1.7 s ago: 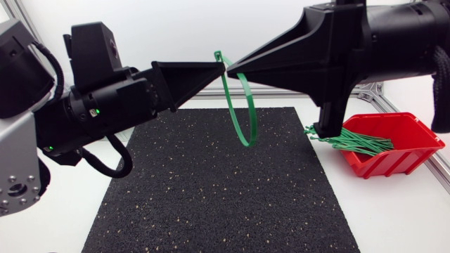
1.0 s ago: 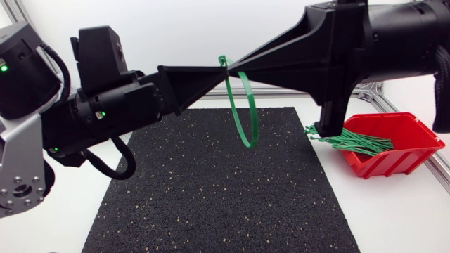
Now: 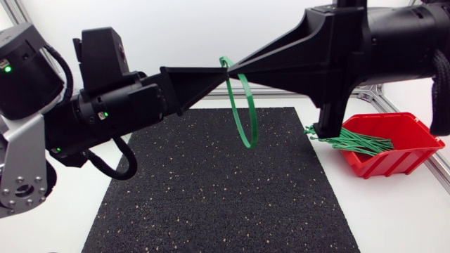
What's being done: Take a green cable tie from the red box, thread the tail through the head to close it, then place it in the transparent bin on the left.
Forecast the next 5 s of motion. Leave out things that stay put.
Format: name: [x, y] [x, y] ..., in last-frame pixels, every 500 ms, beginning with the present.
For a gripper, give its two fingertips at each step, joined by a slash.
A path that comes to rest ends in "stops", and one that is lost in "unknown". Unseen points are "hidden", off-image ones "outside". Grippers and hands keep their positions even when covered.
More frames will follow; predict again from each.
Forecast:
green cable tie: [241, 103] [240, 105] [240, 105] [242, 104] [236, 105] [234, 103] [244, 101] [236, 105] [232, 106] [229, 108] [229, 125]
robot's left gripper: [230, 74]/[230, 74] [230, 74]/[230, 74] [232, 74]/[232, 74] [233, 75]/[233, 75] [232, 74]/[232, 74] [228, 68]/[228, 68] [240, 80]/[240, 80] [232, 81]/[232, 81] [225, 80]/[225, 80] [222, 83]/[222, 83] [227, 99]/[227, 99]
robot's right gripper: [223, 72]/[223, 72] [223, 79]/[223, 79] [222, 78]/[222, 78] [224, 72]/[224, 72] [217, 81]/[217, 81] [220, 80]/[220, 80] [223, 54]/[223, 54] [220, 61]/[220, 61] [210, 77]/[210, 77] [208, 68]/[215, 94] [230, 39]/[239, 91]

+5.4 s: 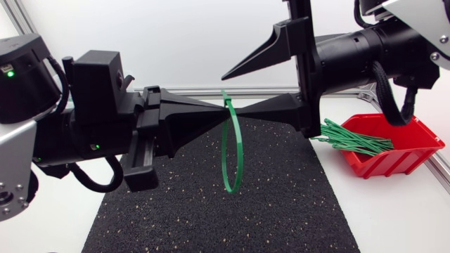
green cable tie: [232, 145] [231, 152] [230, 154] [228, 156] [207, 142] [156, 102] [105, 62] [76, 67] [79, 123] stops
robot's left gripper: [231, 116]/[231, 116] [231, 125]/[231, 125] [230, 125]/[230, 125] [231, 129]/[231, 129] [231, 138]/[231, 138] [208, 105]/[208, 105] [116, 48]/[116, 48] [61, 43]/[63, 43] [53, 65]/[84, 70] [51, 72]/[86, 78] [30, 65]/[72, 71]
robot's right gripper: [217, 76]/[230, 114] [208, 86]/[218, 110] [215, 95]/[218, 102] [217, 100]/[217, 101] [213, 109]/[213, 109] [218, 101]/[243, 125] [249, 121]/[284, 127] [261, 111]/[297, 117] [272, 107]/[310, 113] [300, 99]/[339, 103] [346, 89]/[392, 92]

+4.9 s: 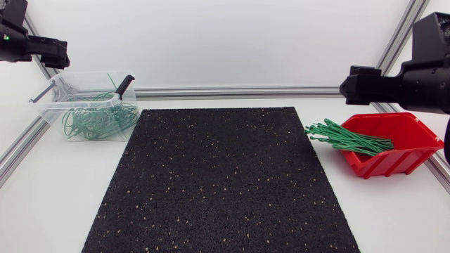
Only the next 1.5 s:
robot's left gripper: [30, 59]/[72, 65] [25, 85]/[71, 91] [21, 107]/[69, 112] [30, 134]/[77, 138]
robot's right gripper: [334, 90]/[379, 92] [386, 100]/[437, 103] [398, 125]/[449, 130] [372, 140]/[416, 143]

